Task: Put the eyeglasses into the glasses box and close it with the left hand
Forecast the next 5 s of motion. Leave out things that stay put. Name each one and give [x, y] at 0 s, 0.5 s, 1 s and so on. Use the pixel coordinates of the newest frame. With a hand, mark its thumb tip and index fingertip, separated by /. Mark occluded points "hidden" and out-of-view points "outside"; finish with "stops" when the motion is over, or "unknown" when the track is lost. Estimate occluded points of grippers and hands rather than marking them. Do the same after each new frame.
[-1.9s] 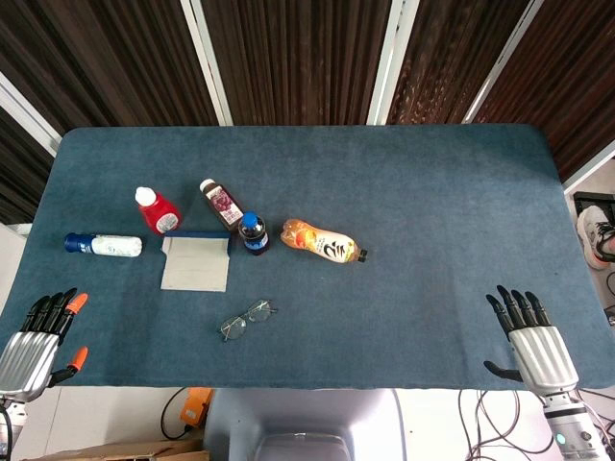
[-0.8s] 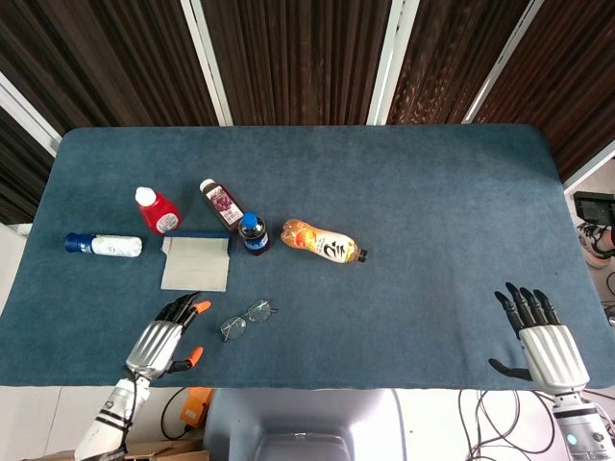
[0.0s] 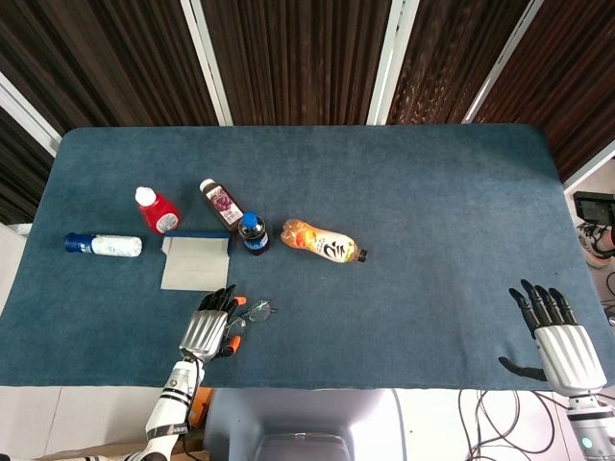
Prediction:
thin-framed eyeglasses: [247, 320] [250, 326] [244, 339] [239, 344] [220, 321] [184, 272] [191, 255] stops
left robot hand: [238, 337]/[245, 301] [242, 345]/[249, 317] [239, 349]/[242, 337] [237, 343]/[238, 338] [218, 324]/[218, 319] [181, 275]/[181, 270] [188, 258]/[189, 253] [190, 257]/[191, 251] [190, 255]/[191, 248] [190, 251]/[192, 234] [192, 251]/[194, 225]

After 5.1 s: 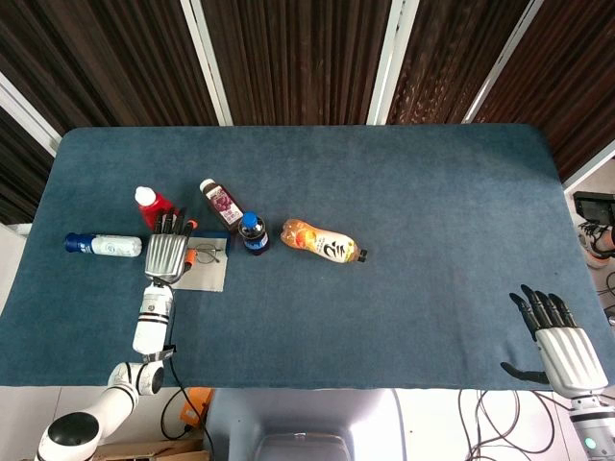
blue glasses box with grey lining: [194, 261] [194, 261] [194, 261] [194, 261] [194, 261] [193, 257] [190, 249] [190, 249] [193, 255] [196, 265] [193, 263]
left robot hand: [192, 251]/[194, 224] [200, 272]/[204, 244] [182, 298]/[188, 274] [187, 295]/[194, 273] [191, 293]/[196, 274] [192, 288]/[195, 271] [190, 278]/[191, 262] [184, 275]/[185, 261] [185, 278]/[187, 268] [183, 282]/[184, 275] [181, 275]/[181, 269]
right robot hand: [501, 363]/[510, 294] [499, 366]/[506, 296] [494, 369]/[501, 299] [495, 368]/[501, 298] [496, 367]/[502, 297] [495, 367]/[502, 297] [496, 367]/[503, 296] [497, 366]/[503, 296] [495, 367]/[501, 297] stops

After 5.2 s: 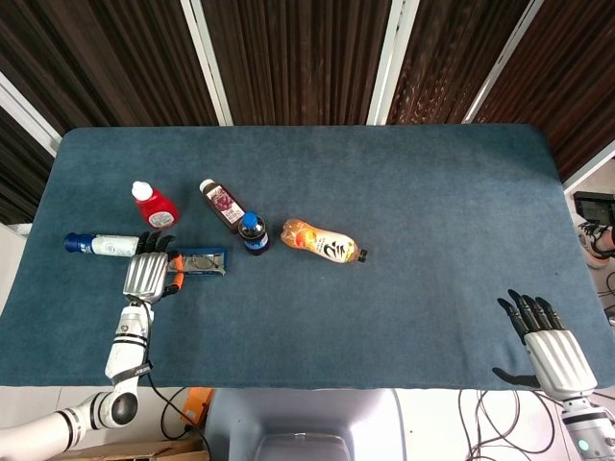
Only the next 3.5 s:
thin-framed eyeglasses: [192, 263] [191, 254] [194, 250] hidden hidden hidden hidden hidden
blue glasses box with grey lining: [192, 262] [192, 251] [194, 248] [190, 248] stops
left robot hand: [180, 273]/[180, 267] [181, 261]/[181, 255] [183, 251]/[182, 244] [180, 245]/[177, 228] [176, 243]/[173, 214] [152, 275]/[150, 237] [103, 336]/[102, 285] [81, 355]/[78, 303]
right robot hand: [493, 369]/[498, 299] [494, 368]/[501, 298] [496, 367]/[503, 297] [497, 367]/[505, 296] [497, 367]/[505, 296] [494, 370]/[499, 299] [486, 376]/[487, 306] [481, 379]/[480, 309]

